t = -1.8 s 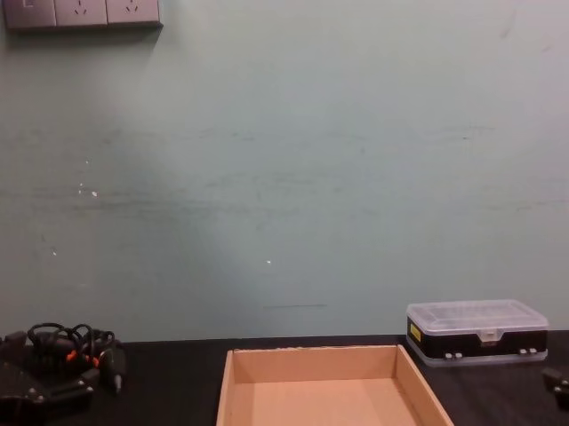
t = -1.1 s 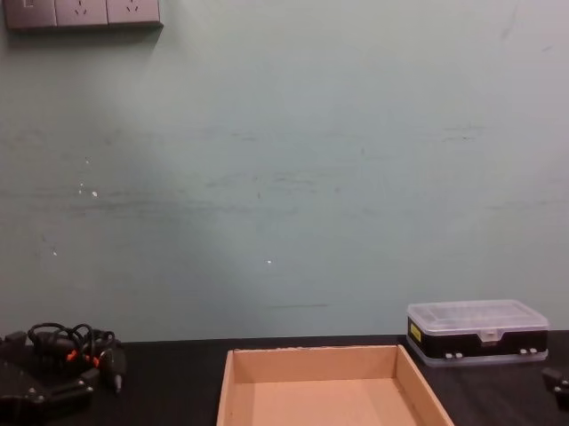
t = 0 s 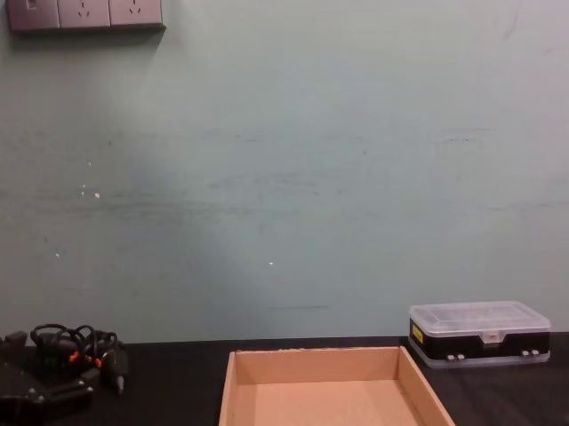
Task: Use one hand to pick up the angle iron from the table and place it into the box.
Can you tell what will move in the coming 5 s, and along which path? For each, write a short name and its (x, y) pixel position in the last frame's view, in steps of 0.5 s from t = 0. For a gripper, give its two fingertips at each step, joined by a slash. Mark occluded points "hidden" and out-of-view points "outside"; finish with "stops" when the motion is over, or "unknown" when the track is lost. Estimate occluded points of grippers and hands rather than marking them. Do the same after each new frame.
silver angle bracket: hidden hidden hidden hidden hidden hidden hidden (441, 381) (401, 371) (384, 381) (378, 392)
robot's right gripper: outside outside outside outside outside outside (520, 401)/(525, 395) (446, 356)/(451, 352) (408, 354)/(412, 350) (386, 365)/(390, 361) (384, 367)/(388, 363)

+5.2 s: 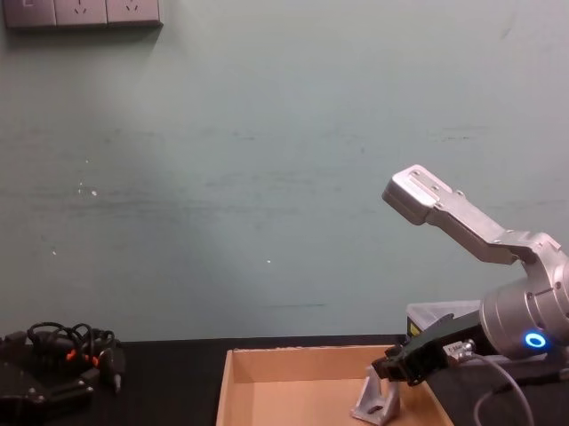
robot's right gripper: (380, 369)/(389, 360) (369, 379)/(397, 352) (369, 385)/(411, 346) (395, 394)/(439, 351) outside/(507, 405) outside outside outside outside outside outside

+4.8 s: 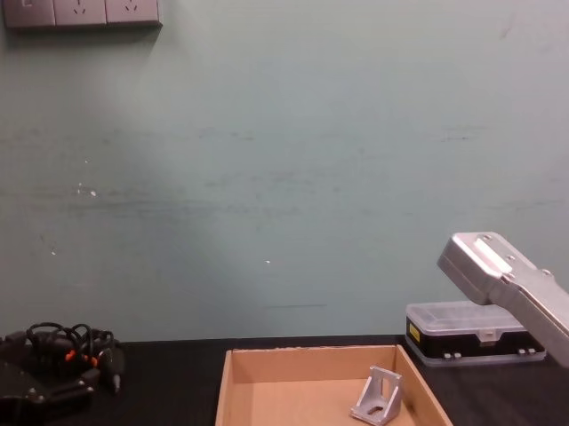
silver angle bracket: hidden hidden hidden (420, 424) (413, 394) (382, 381) (341, 394) (318, 414) (321, 412) (314, 416) (312, 417)
robot's right gripper: outside outside outside outside (383, 402)/(424, 384) (347, 382)/(383, 365) (314, 403)/(347, 386) (312, 415)/(345, 398) (315, 413)/(348, 396) (310, 416)/(351, 395) (303, 420)/(359, 391)

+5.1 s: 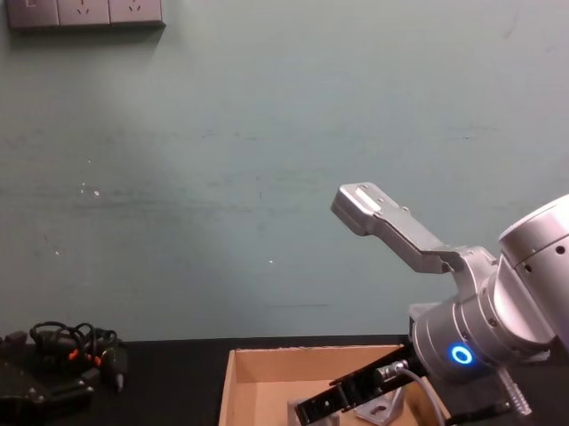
robot's right gripper: (302, 417)/(358, 388) (310, 395)/(367, 366) outside/(401, 397) outside outside outside outside outside outside outside outside

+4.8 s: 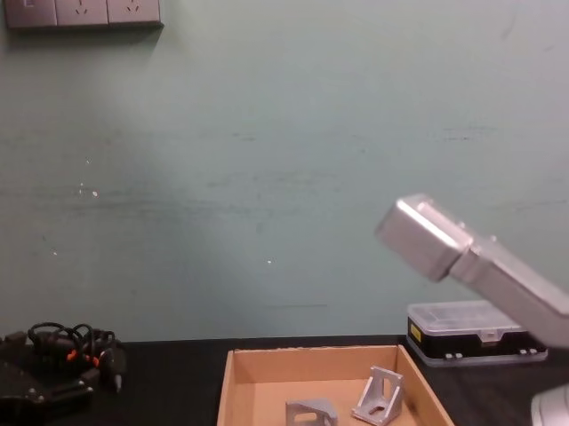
robot's right gripper: outside (328, 416)/(353, 399) (336, 384)/(360, 372) (330, 396)/(354, 385) (328, 402)/(351, 390) (329, 402)/(352, 391) (328, 403)/(353, 391) (317, 409)/(364, 385) (315, 410)/(366, 385) (314, 397)/(365, 372) (320, 385)/(372, 360)

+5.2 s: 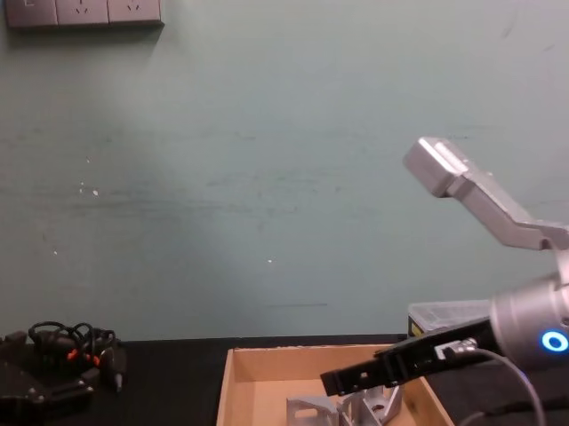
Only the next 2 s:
robot's right gripper: (327, 385)/(379, 360) (371, 405)/(424, 368) (417, 415)/(478, 374) (420, 423)/(482, 382) (420, 421)/(482, 380)

